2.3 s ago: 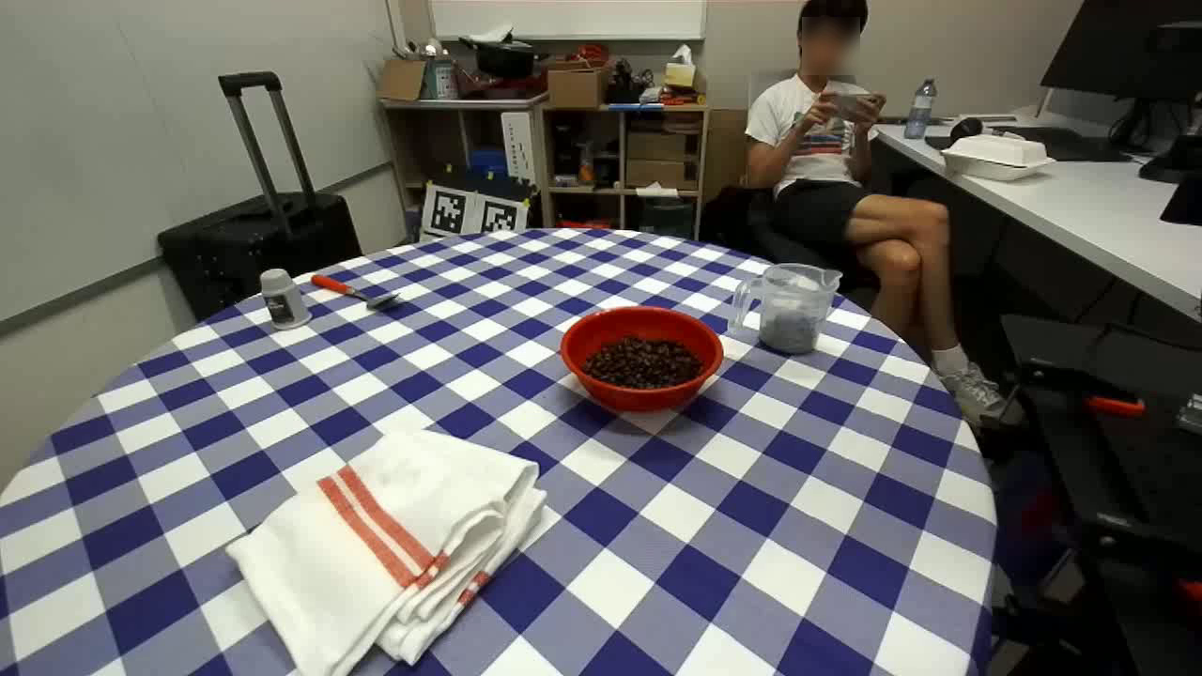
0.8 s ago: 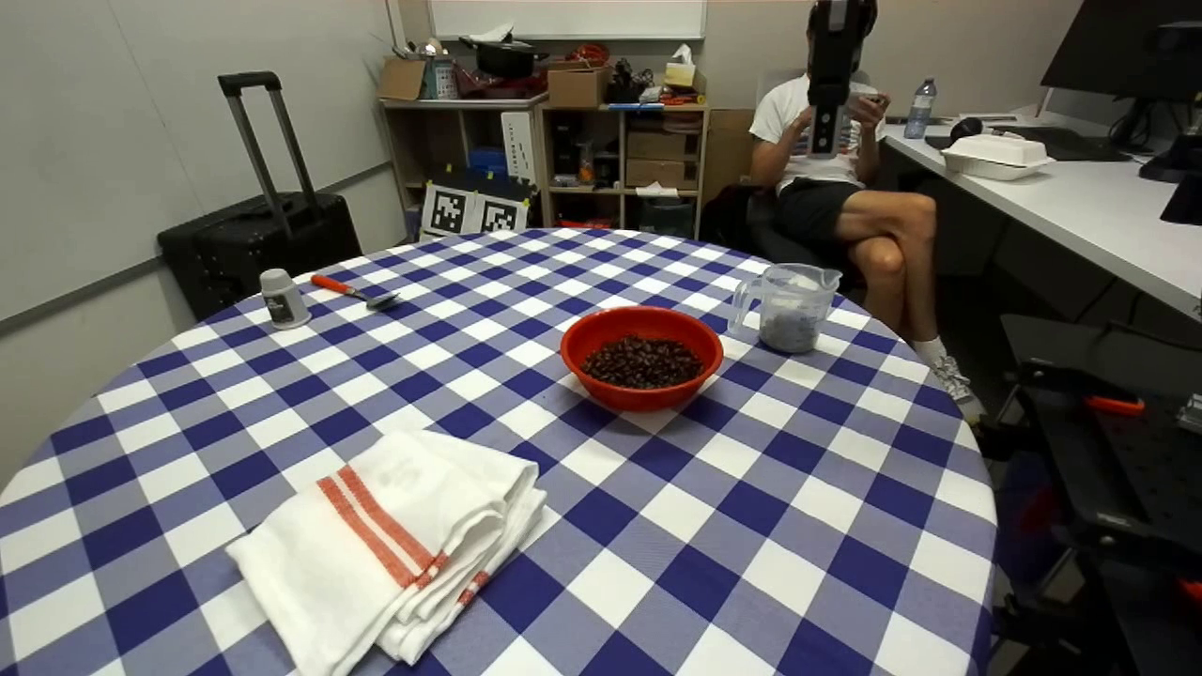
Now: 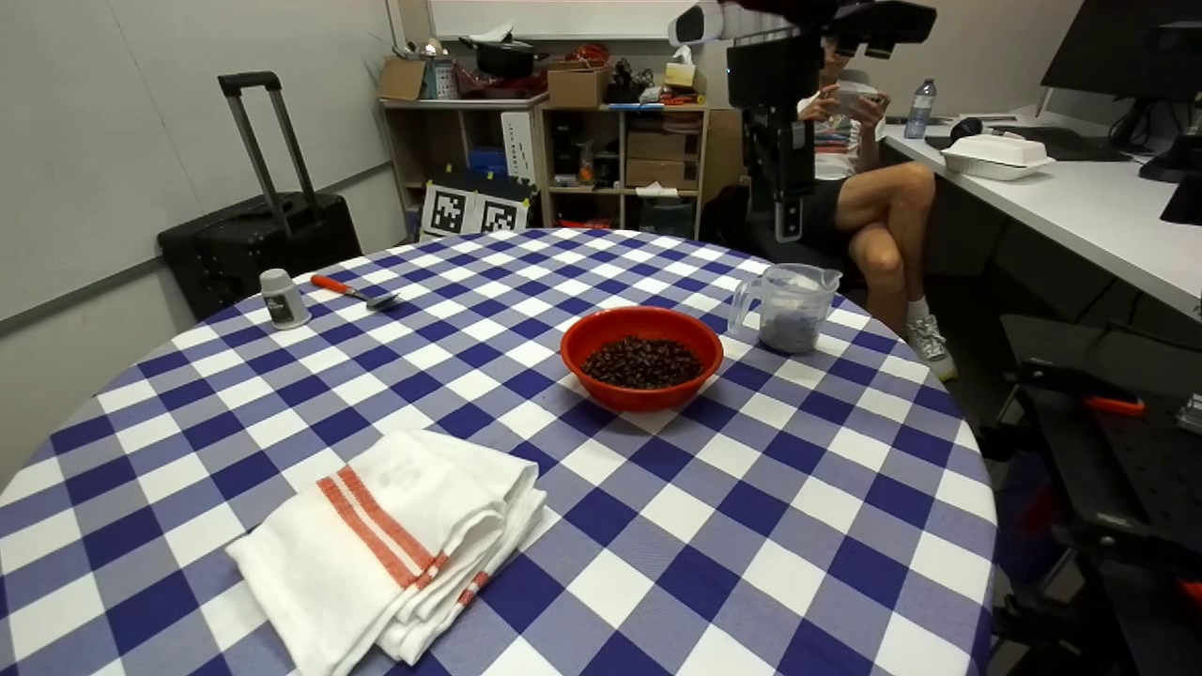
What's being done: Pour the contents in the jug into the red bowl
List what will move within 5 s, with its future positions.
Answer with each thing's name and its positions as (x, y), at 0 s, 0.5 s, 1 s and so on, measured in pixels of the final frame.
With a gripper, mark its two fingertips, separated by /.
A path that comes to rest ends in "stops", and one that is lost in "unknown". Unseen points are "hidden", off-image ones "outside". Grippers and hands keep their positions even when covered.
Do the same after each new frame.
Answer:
clear plastic measuring jug: (789, 308) (789, 308) (789, 308) (786, 306) (754, 273) (720, 216) (692, 203) (665, 214) (638, 226) (605, 202) (578, 182)
gripper: (760, 213)/(786, 241) (737, 255)/(762, 286) (734, 280)/(753, 308) (741, 296)/(748, 306) (705, 273)/(715, 282) (673, 189)/(686, 196) (645, 168)/(667, 168) (632, 182)/(658, 174) (598, 197)/(625, 183) (563, 155)/(589, 137) (536, 135)/(562, 116)

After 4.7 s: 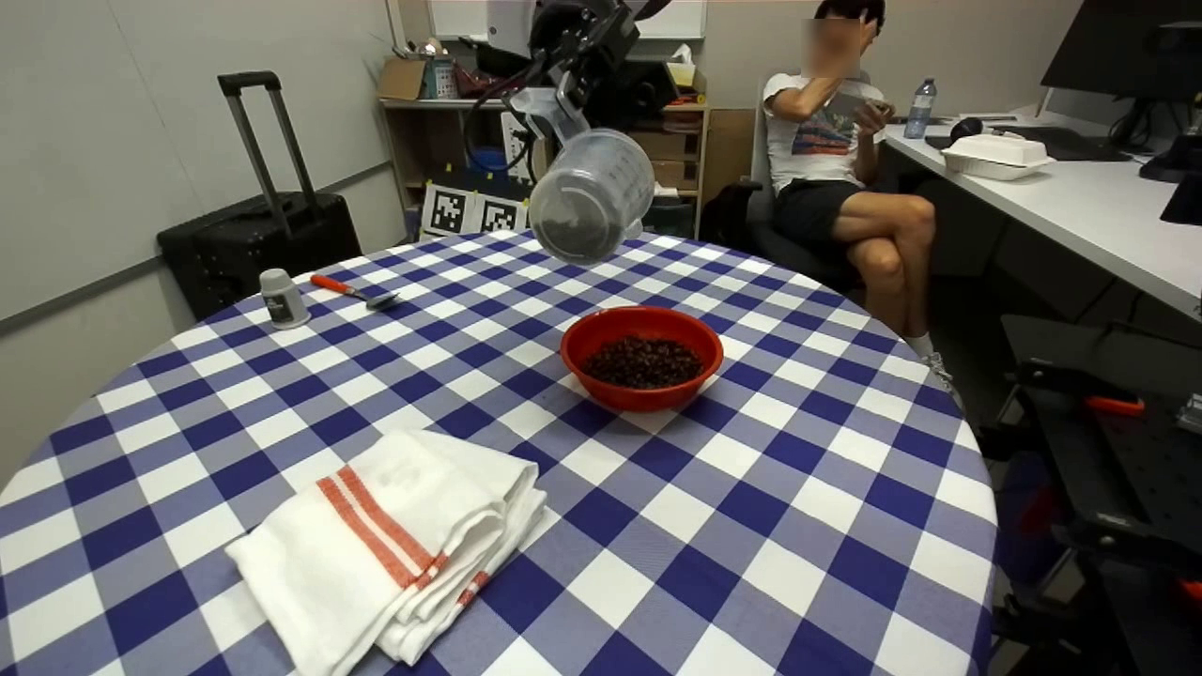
clear plastic measuring jug: (588, 188) (570, 177) (581, 158) (575, 136) (567, 114) (558, 92) (534, 116) (509, 145) (511, 139) (560, 204) (610, 220)
gripper: (547, 140)/(573, 122) (535, 130)/(560, 110) (551, 117)/(576, 97) (559, 109)/(583, 89) (547, 92)/(571, 72) (538, 67)/(561, 46) (539, 89)/(560, 66) (482, 115)/(497, 89) (476, 98)/(486, 77) (529, 168)/(535, 161) (580, 203)/(586, 206)

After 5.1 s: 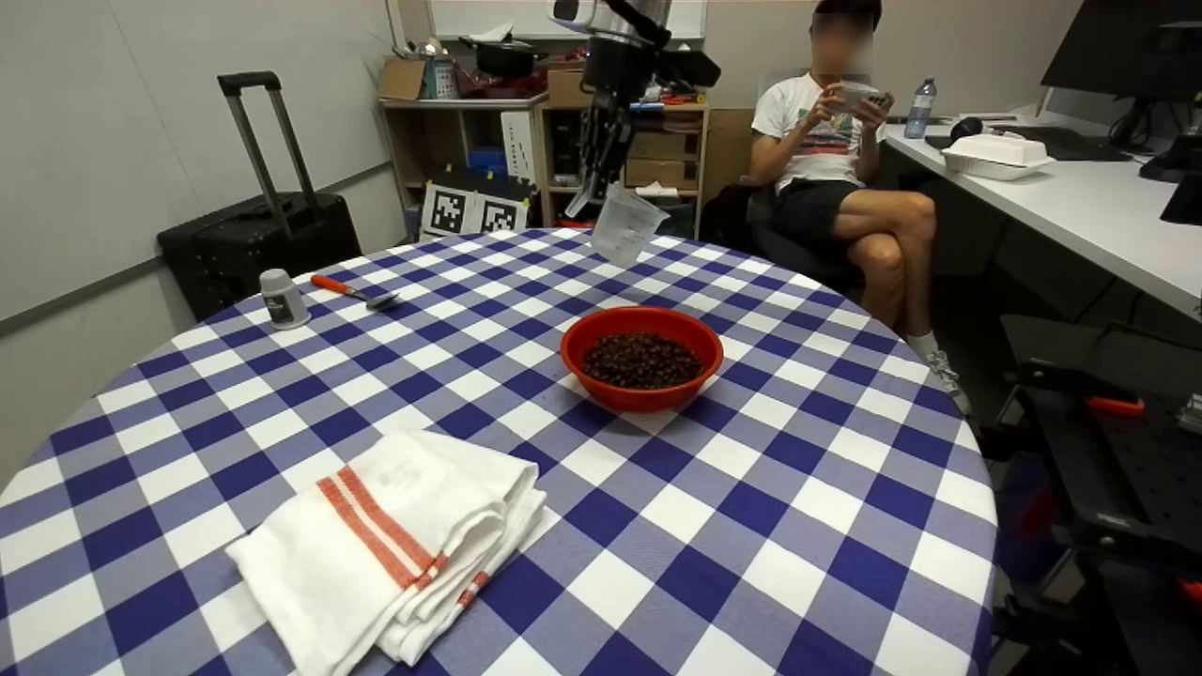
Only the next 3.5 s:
clear plastic measuring jug: (624, 223) (675, 198) (734, 163) (756, 179) (740, 222) (725, 265) (718, 283) (717, 284)
gripper: (591, 199)/(597, 204) (640, 186)/(646, 194) (701, 163)/(710, 171) (714, 188)/(723, 195) (709, 225)/(714, 232) (682, 260)/(681, 267) (677, 268)/(675, 278) (657, 246)/(641, 263)

